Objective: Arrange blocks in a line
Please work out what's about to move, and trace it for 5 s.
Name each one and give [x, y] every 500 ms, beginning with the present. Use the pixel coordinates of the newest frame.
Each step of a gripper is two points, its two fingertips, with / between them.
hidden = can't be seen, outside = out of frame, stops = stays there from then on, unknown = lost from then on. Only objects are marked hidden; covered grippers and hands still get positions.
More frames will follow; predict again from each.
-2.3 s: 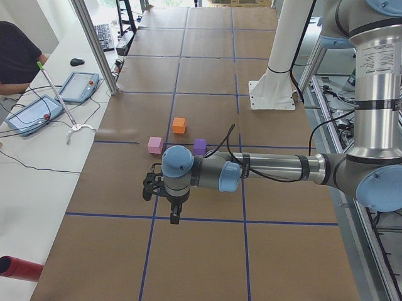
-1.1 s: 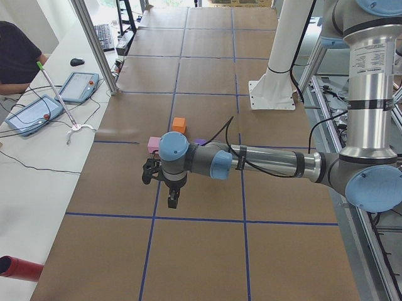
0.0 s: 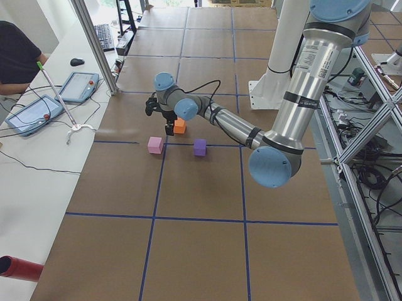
orange cube: [179, 125] [179, 125] [179, 125] [179, 125] [179, 125] [179, 125] [179, 125] [178, 125] [172, 122] [168, 123] [171, 134]
robot's left gripper: [172, 135]/[176, 121] [176, 127]/[180, 115] [178, 128]/[180, 116] [179, 129]/[180, 117] [180, 130]/[182, 118] [181, 131]/[183, 119] [181, 133]/[183, 121] [181, 132]/[183, 122] [176, 127]/[177, 119] [171, 130]/[173, 121] [175, 143]/[177, 134]

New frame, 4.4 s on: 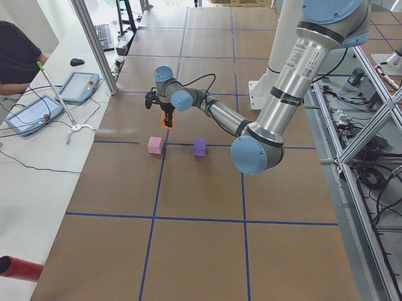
orange cube: [168, 120] [171, 131] [173, 141] [173, 144] [173, 146] [174, 146] stops
robot's left gripper: [170, 128]/[172, 119] [175, 141]/[177, 132] [176, 147]/[178, 139] [176, 152]/[177, 143] [175, 152]/[177, 143] [177, 152]/[179, 143] [178, 152]/[179, 144] [178, 153]/[180, 143] [178, 154]/[181, 141] [177, 152]/[180, 139] [175, 149]/[178, 136]

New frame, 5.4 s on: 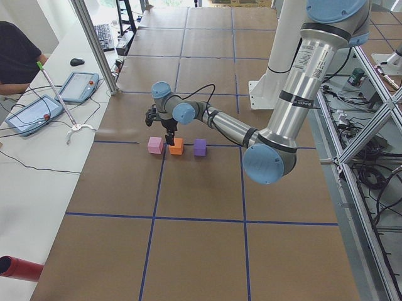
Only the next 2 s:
robot's left gripper: [173, 145]/[175, 132] [159, 153]/[165, 139] [156, 190]/[161, 171] [168, 210]/[170, 188] [171, 214]/[173, 192]

